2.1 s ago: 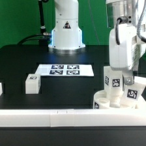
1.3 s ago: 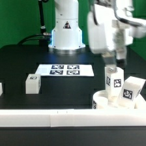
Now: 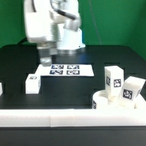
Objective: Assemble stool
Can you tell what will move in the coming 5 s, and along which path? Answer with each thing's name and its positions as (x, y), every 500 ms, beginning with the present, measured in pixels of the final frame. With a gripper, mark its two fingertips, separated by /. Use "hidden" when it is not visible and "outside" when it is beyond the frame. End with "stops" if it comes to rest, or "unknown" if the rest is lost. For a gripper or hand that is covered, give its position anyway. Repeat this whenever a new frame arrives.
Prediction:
gripper: (53, 62)/(49, 65) (42, 65)/(40, 67) (24, 66)/(41, 69) (14, 67)/(43, 70) (11, 68)/(40, 71) (8, 76)/(33, 79) (13, 76)/(37, 78) (11, 72)/(35, 73) (16, 74)/(39, 75) (21, 77)/(45, 76) (21, 83)/(44, 82)

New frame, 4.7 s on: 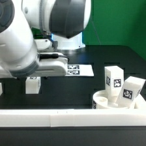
white tagged stool leg: (33, 83) (33, 83) (38, 78) (43, 74) (48, 72) (53, 71) (60, 73) (80, 74) (103, 76) (103, 79) (102, 82)
gripper: (20, 79)/(43, 78) (21, 85)/(43, 84) (26, 85)/(37, 85) (33, 74)/(45, 75) (40, 71)/(53, 73) (50, 69)/(64, 70) (51, 71)/(65, 72) (67, 69)/(82, 70) (96, 71)/(111, 72) (96, 74)/(111, 75) (95, 77)/(111, 77)

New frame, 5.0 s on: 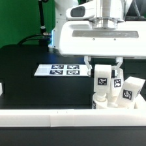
white tagged stool leg: (102, 82) (102, 85) (102, 86) (101, 88) (100, 88) (100, 88) (100, 88) (100, 88) (100, 88) (98, 88) (98, 88)
white tagged stool leg: (130, 93) (130, 93) (129, 92) (129, 92) (129, 92) (129, 92) (129, 92) (129, 92) (129, 92) (127, 92) (127, 92)
gripper: (95, 77)/(111, 77) (95, 80)/(110, 81) (95, 83)/(110, 84) (95, 83)/(110, 83) (86, 71)/(115, 72) (86, 69)/(116, 70) (84, 71)/(113, 72) (83, 71)/(112, 72) (84, 76)/(113, 77) (91, 76)/(106, 77) (92, 75)/(106, 78)

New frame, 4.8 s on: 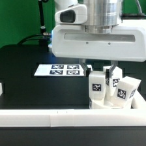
white tagged stool leg: (97, 88) (100, 87) (102, 87) (103, 89) (106, 90) stops
white tagged stool leg: (112, 83) (114, 83) (116, 83) (112, 83) (107, 83) stops
white tagged stool leg: (125, 92) (128, 92) (131, 92) (133, 91) (134, 89) stops
round white stool seat: (111, 103) (113, 103) (115, 104) stops
gripper: (91, 76)/(106, 77) (96, 74)/(106, 78) (103, 74)/(104, 78) (105, 76)/(100, 79) (111, 78)/(101, 79) (116, 68)/(105, 72) (111, 66)/(115, 67) (99, 67)/(123, 66) (92, 67)/(122, 66) (87, 68)/(116, 67) (88, 69)/(116, 66)

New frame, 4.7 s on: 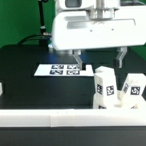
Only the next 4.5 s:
white tagged stool leg: (106, 90) (106, 90) (106, 90) (106, 90) (105, 90) (104, 90) (106, 90) (112, 91) (117, 92) (121, 92)
white tagged stool leg: (107, 83) (107, 83) (107, 83) (107, 83) (106, 82) (106, 82) (106, 82) (105, 83) (103, 84) (100, 85)
white tagged stool leg: (134, 89) (134, 89) (134, 89) (134, 89) (133, 90) (131, 90) (131, 90) (132, 89) (129, 86) (126, 84)
gripper: (86, 70)/(114, 67) (88, 69)/(116, 67) (95, 75)/(122, 72) (92, 80)/(120, 77) (98, 80)/(112, 79) (98, 79)/(113, 79) (99, 79)/(112, 82) (109, 79)/(113, 84) (114, 79)/(111, 84) (124, 80)/(118, 84)

